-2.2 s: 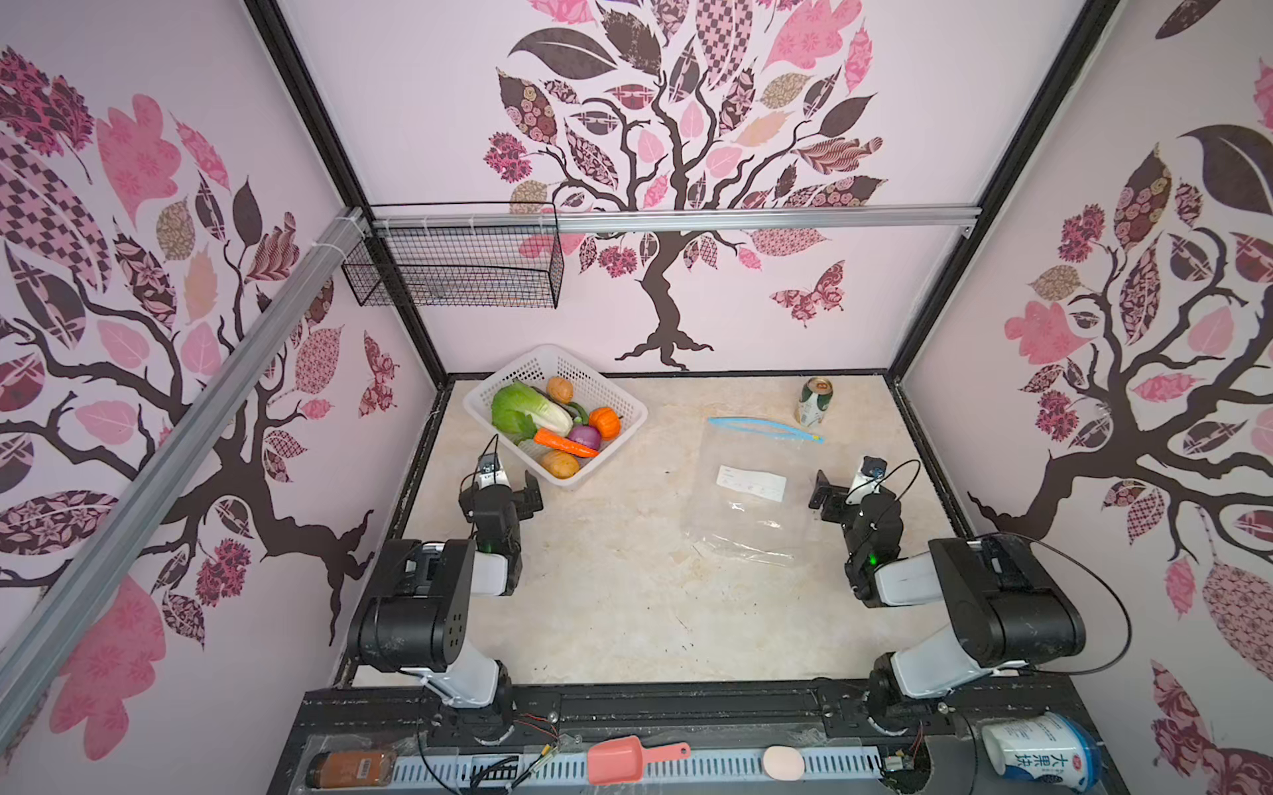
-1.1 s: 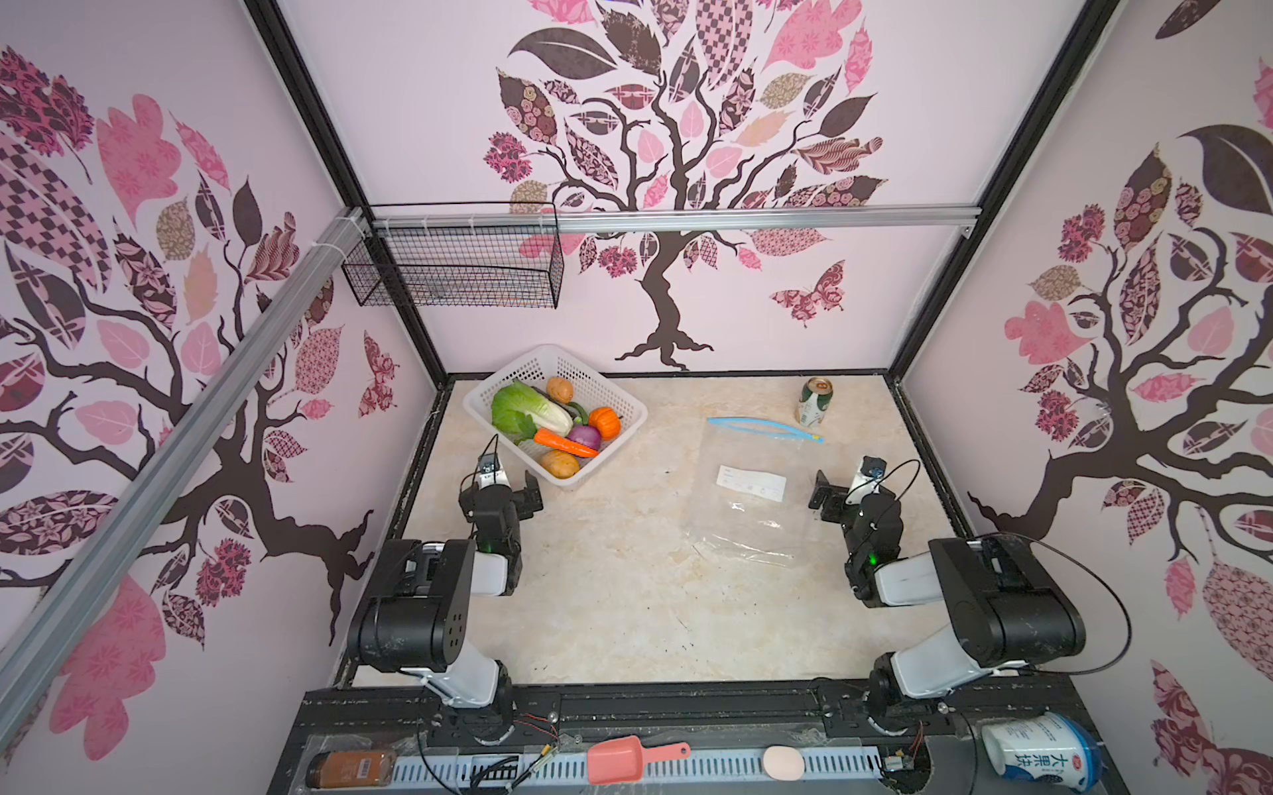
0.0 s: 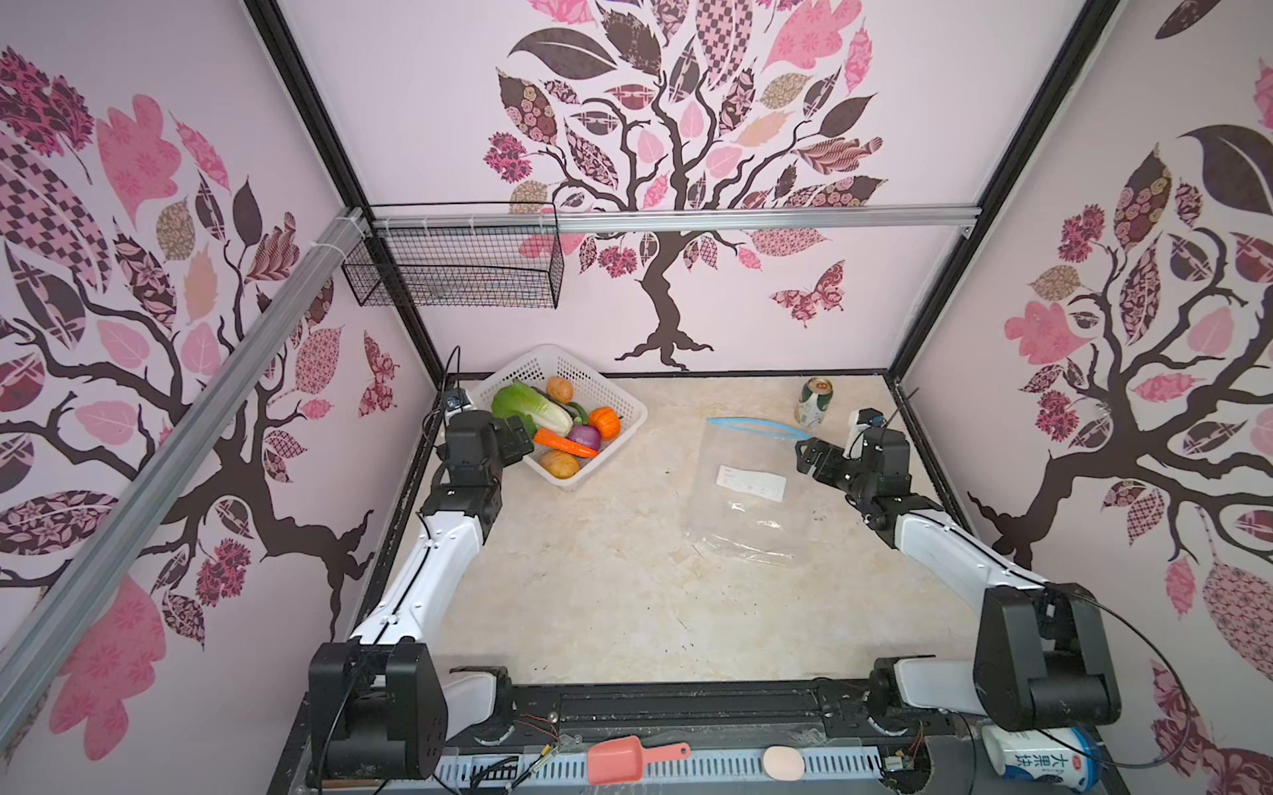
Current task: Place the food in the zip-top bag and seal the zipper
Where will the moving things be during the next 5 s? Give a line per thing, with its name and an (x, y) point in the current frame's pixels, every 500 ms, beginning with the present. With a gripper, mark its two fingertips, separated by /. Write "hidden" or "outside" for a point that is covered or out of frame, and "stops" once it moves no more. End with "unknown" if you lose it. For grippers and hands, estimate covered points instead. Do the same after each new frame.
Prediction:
clear zip-top bag with blue zipper: (754, 487) (752, 488) (746, 491) (746, 481) (753, 449) (727, 501) (724, 517) (726, 519) (708, 500) (699, 455) (705, 434)
robot's left gripper: (467, 440)/(516, 420) (540, 449)/(585, 439) (563, 451)/(604, 440) (599, 466)/(639, 458) (624, 458)/(653, 437) (661, 470)/(679, 436) (674, 452)/(686, 417) (689, 459)/(695, 440) (688, 446)/(688, 445) (691, 386)/(692, 385) (687, 443)/(688, 443)
robot's right gripper: (798, 444)/(837, 459) (792, 470)/(831, 487) (779, 452)/(794, 463) (782, 436)/(783, 436) (777, 409)/(777, 409) (736, 462)/(737, 462) (737, 479)/(738, 478) (737, 480)/(738, 480) (727, 483)/(750, 468) (731, 457)/(771, 431) (718, 435)/(753, 423)

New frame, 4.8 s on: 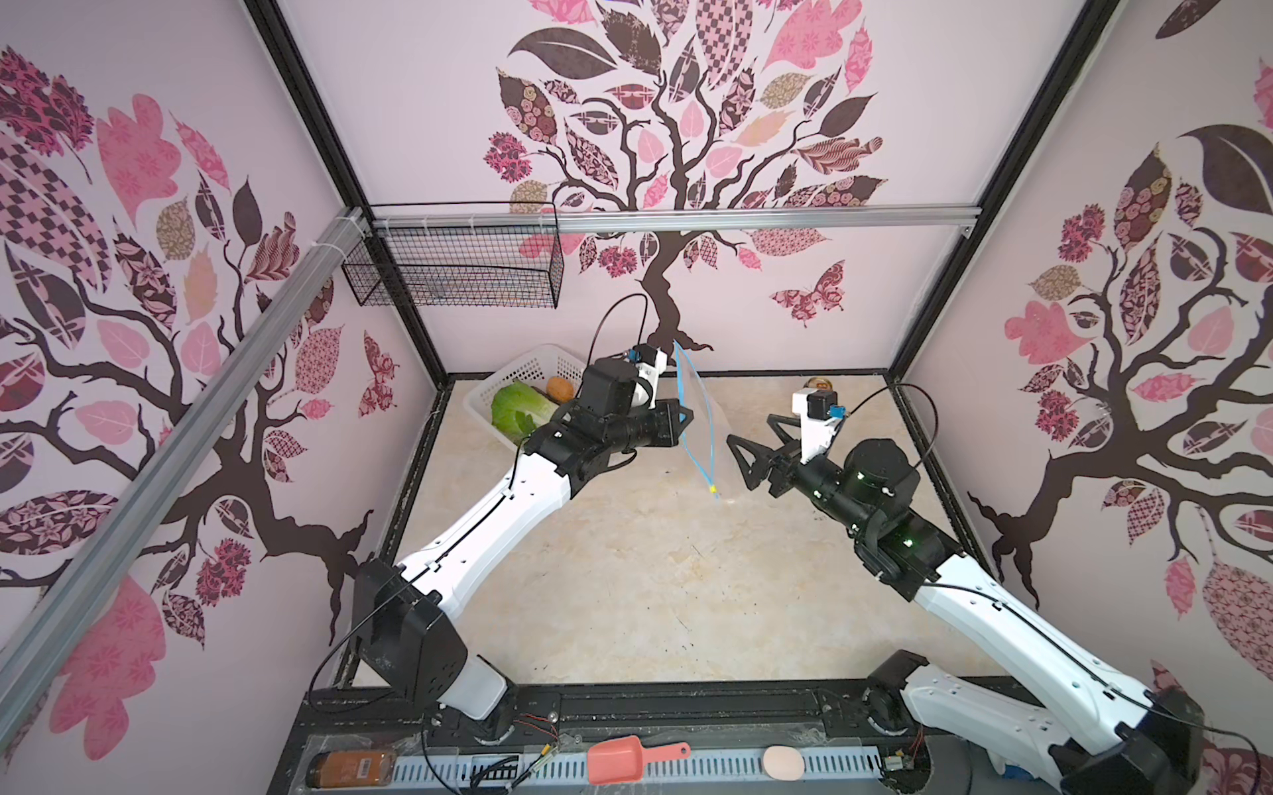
clear zip-top bag with blue zipper: (704, 423) (706, 449) (706, 449) (718, 451) (724, 460) (721, 459) (709, 444) (718, 458) (762, 464) (765, 487) (742, 498)
robot's left gripper: (690, 416)/(692, 416) (694, 446)/(695, 446) (697, 447)/(698, 448) (688, 455)/(690, 455) (712, 464)/(714, 465) (707, 455)/(709, 455) (704, 434)/(705, 434) (702, 450)/(704, 451) (752, 462)/(754, 462) (713, 485)/(715, 485) (664, 487)/(666, 488)
robot's right gripper: (728, 439)/(766, 420) (704, 446)/(736, 438) (697, 439)/(736, 432) (734, 444)/(749, 440) (734, 435)/(762, 429) (705, 440)/(741, 431) (703, 437)/(737, 428) (744, 441)/(745, 441) (797, 435)/(797, 435) (743, 479)/(743, 479) (724, 478)/(724, 478)

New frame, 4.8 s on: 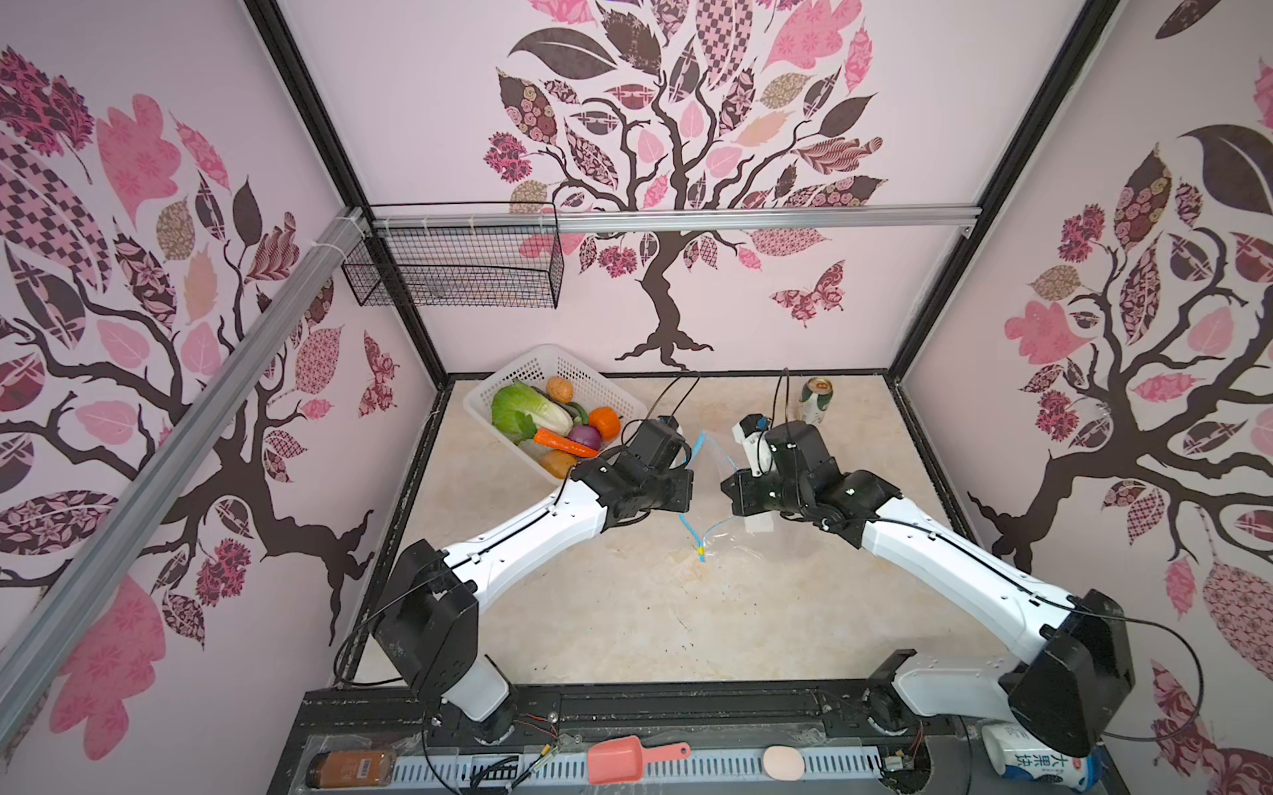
clear zip-top bag with blue zipper: (742, 503) (742, 491) (743, 481) (749, 479) (760, 483) stops
robot's left gripper: (682, 489)/(683, 489) (654, 488)/(678, 493) (614, 442)/(649, 437) (547, 440)/(572, 417) (543, 453)/(564, 431) (545, 454)/(560, 437) (550, 450)/(557, 442) (551, 453)/(564, 439) (553, 451)/(568, 434) (558, 457)/(573, 439) (555, 467)/(569, 454)
robot's right gripper: (723, 486)/(724, 486) (725, 471)/(725, 471) (720, 455)/(720, 455) (722, 458)/(722, 458) (731, 463)/(731, 463) stops

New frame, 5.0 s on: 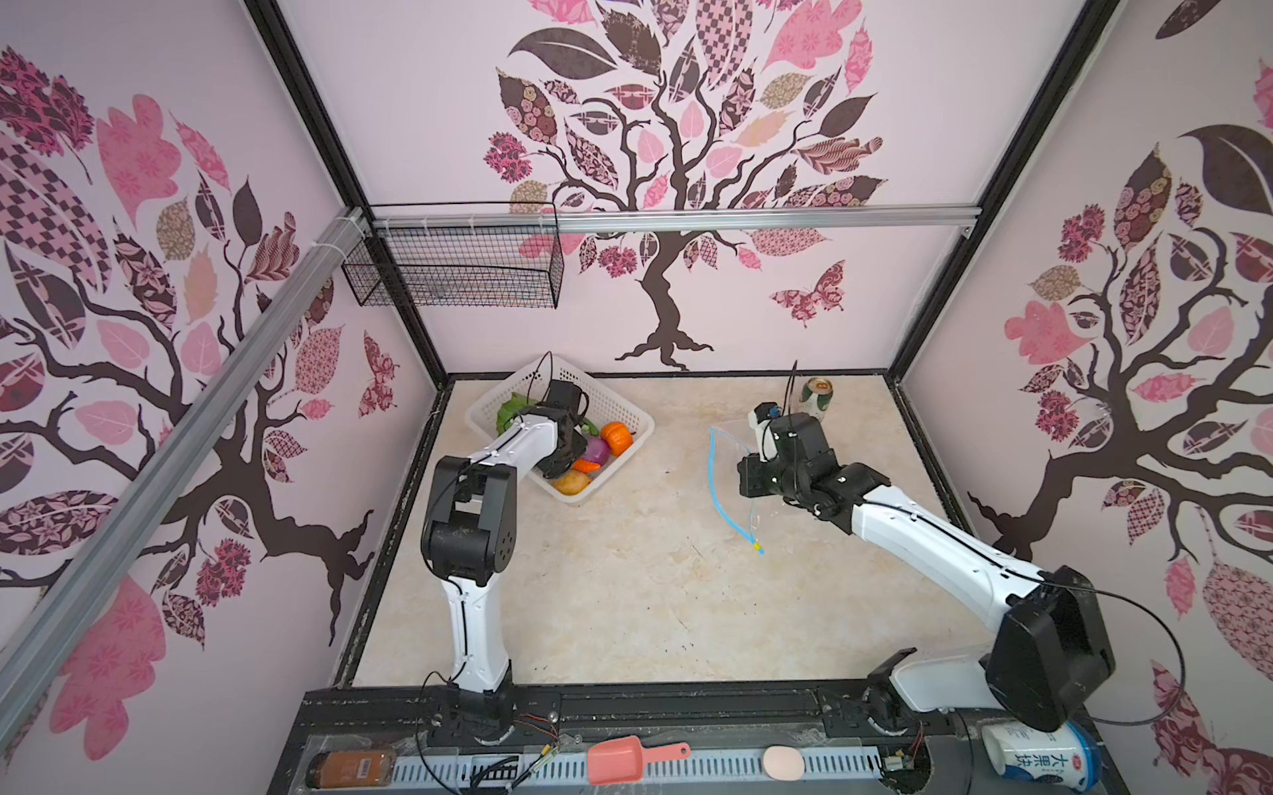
robot's left gripper: (555, 468)/(568, 454) (548, 472)/(571, 455) (569, 462)/(593, 447) (573, 465)/(599, 450) (574, 468)/(601, 452) (577, 465)/(601, 449) (576, 454)/(596, 443) (569, 469)/(610, 453) (579, 468)/(609, 457) (579, 466)/(608, 456) (579, 448)/(598, 441)

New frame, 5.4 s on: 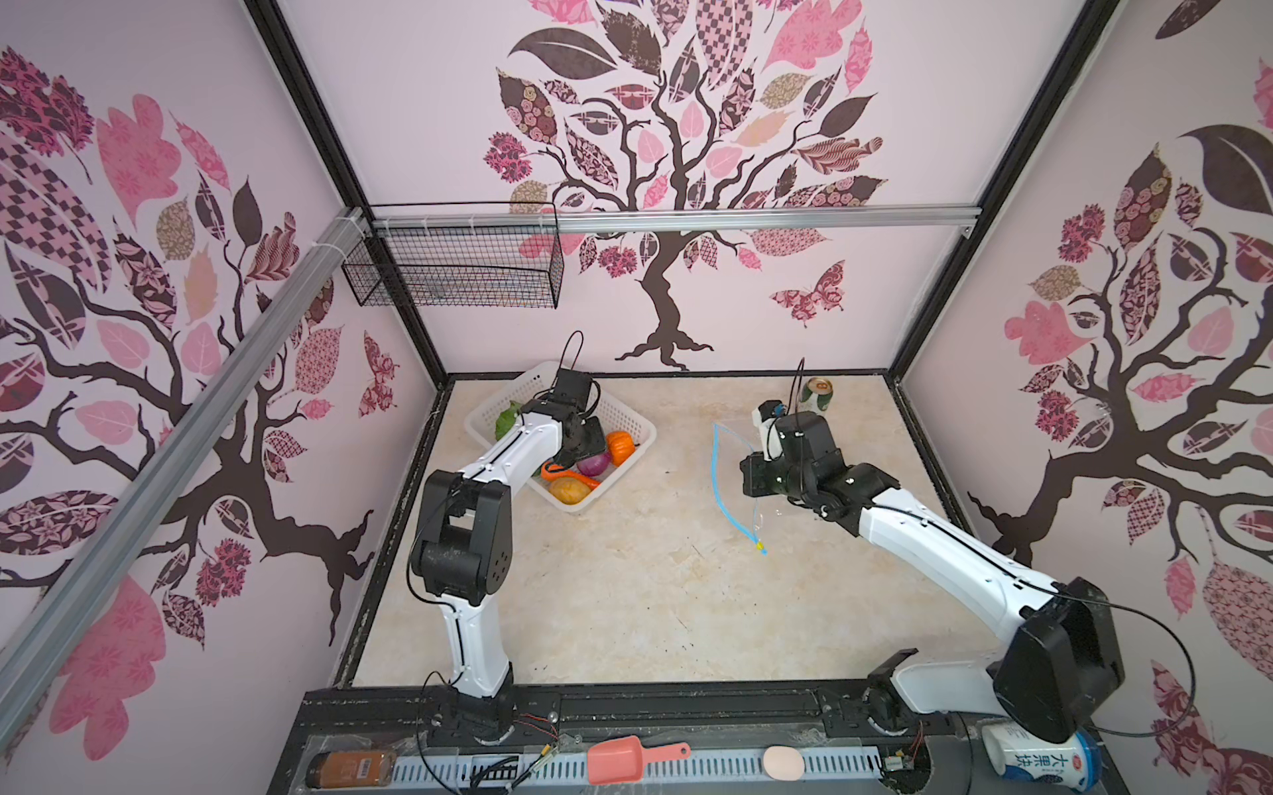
clear zip-top bag with blue zipper: (770, 485) (770, 485) (770, 485) (773, 485) (775, 485) (775, 485) (763, 480) (752, 477) (745, 477) stops
purple onion: (593, 461) (597, 460) (602, 456) (605, 450) (600, 442) (596, 424) (621, 425) (650, 440) (673, 454) (695, 467) (712, 486)
robot's left gripper: (578, 452)/(600, 445) (575, 467)/(608, 460) (577, 459)/(609, 453) (580, 451)/(610, 446) (575, 439)/(606, 432) (576, 445)/(606, 435) (602, 433)/(629, 424) (667, 457)/(691, 455) (688, 463)/(713, 462) (680, 476)/(710, 472) (679, 490)/(711, 488)
robot's right gripper: (742, 465)/(742, 465) (742, 465)/(742, 465) (742, 465)/(743, 465) (745, 467)/(746, 466) (747, 467)/(747, 466) (747, 465)/(747, 465) (740, 460)/(741, 460) (714, 448)/(714, 449) (711, 449)/(711, 449) (708, 454)/(709, 454) (704, 465)/(704, 465)

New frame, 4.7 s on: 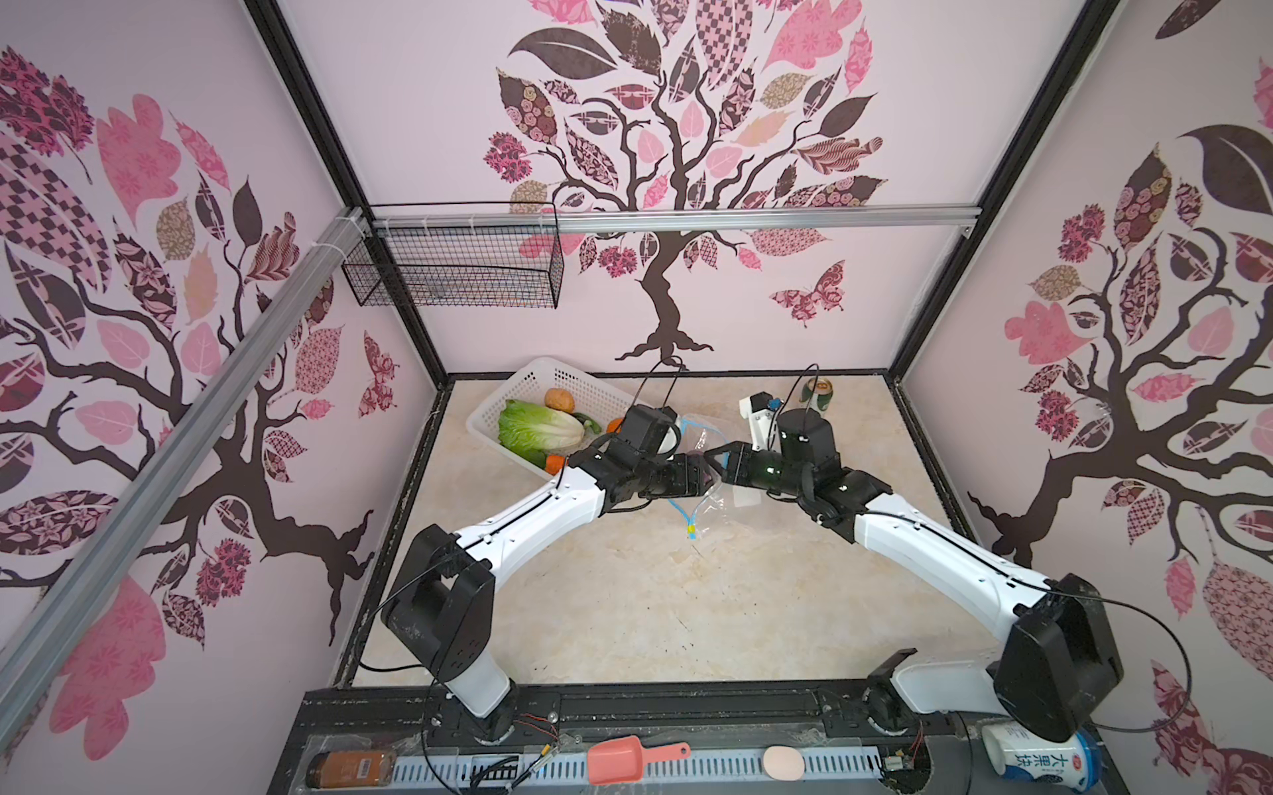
clear zip-top bag with blue zipper: (736, 477) (736, 482) (737, 486) (741, 479) (750, 465) (765, 443) (785, 469) (771, 485) stops
purple onion: (704, 473) (717, 494) (730, 508) (743, 502) (752, 485) (759, 457) (812, 500) (810, 505) (801, 500) stops
robot's left gripper: (683, 483)/(714, 480) (675, 492)/(711, 489) (670, 488)/(713, 484) (653, 460)/(691, 454) (694, 476)/(695, 476) (731, 437)/(733, 437) (739, 450)/(740, 450) (677, 467)/(700, 462) (603, 420)/(633, 410) (597, 431)/(634, 419) (601, 433)/(638, 424)
robot's right gripper: (704, 456)/(704, 456) (704, 465)/(704, 465) (706, 464)/(706, 464) (714, 448)/(714, 448) (720, 451)/(720, 451) (788, 423)/(788, 423) (795, 420)/(795, 420) (741, 461)/(742, 461) (734, 451)/(734, 451) stops

